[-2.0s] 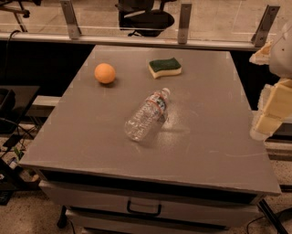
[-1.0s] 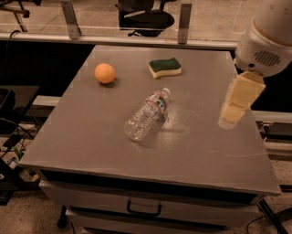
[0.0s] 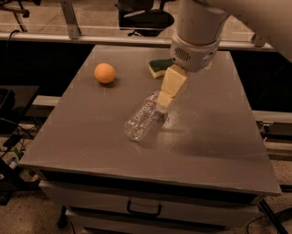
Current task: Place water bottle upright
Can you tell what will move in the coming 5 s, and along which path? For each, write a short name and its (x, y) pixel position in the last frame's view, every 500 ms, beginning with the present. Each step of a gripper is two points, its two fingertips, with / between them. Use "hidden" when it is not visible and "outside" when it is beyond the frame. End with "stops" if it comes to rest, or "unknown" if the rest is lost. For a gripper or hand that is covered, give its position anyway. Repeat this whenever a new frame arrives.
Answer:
clear plastic water bottle: (148, 115) (148, 115) (148, 115) (148, 115) (148, 115) (148, 115) (148, 115) (147, 114) (146, 111) (147, 103) (151, 86)
robot gripper with cream fingers: (161, 110)/(208, 68) (150, 106)/(207, 74) (138, 101)/(206, 81) (136, 95)/(204, 84) (133, 89)/(202, 87) (132, 86)/(200, 92) (131, 90)/(198, 102) (130, 94)/(188, 107) (135, 96)/(174, 104) (139, 92)/(165, 95) (138, 77)/(165, 75)

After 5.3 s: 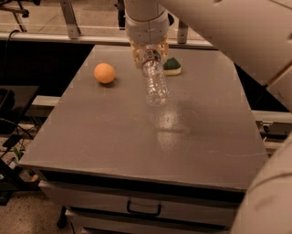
clear plastic water bottle: (154, 75) (157, 71) (160, 67) (158, 64) (157, 62) (156, 61) (154, 62) (151, 63) (147, 65) (145, 67) (143, 69)
robot gripper with cream fingers: (138, 67)/(165, 62) (139, 63)/(163, 56) (140, 58)/(161, 49) (139, 55)/(159, 46) (139, 54)/(158, 45) (138, 53)/(157, 43) (138, 52)/(156, 43) (138, 52)/(155, 44) (136, 53)/(154, 47) (134, 56)/(154, 49) (132, 58)/(154, 51)

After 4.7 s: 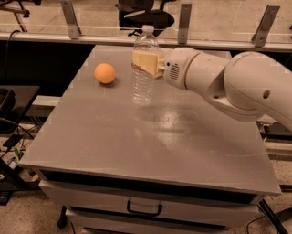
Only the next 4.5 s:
clear plastic water bottle: (145, 67) (143, 69) (141, 71) (139, 74) (138, 75) (136, 77) (135, 79) (130, 82) (129, 86) (128, 89)
robot gripper with cream fingers: (133, 56)/(154, 49) (131, 59)/(154, 52) (129, 61)/(153, 54) (127, 64)/(150, 55) (125, 66)/(149, 56) (123, 68)/(147, 58) (120, 70)/(145, 60) (113, 75)/(145, 61) (105, 82)/(157, 62) (99, 87)/(166, 62)

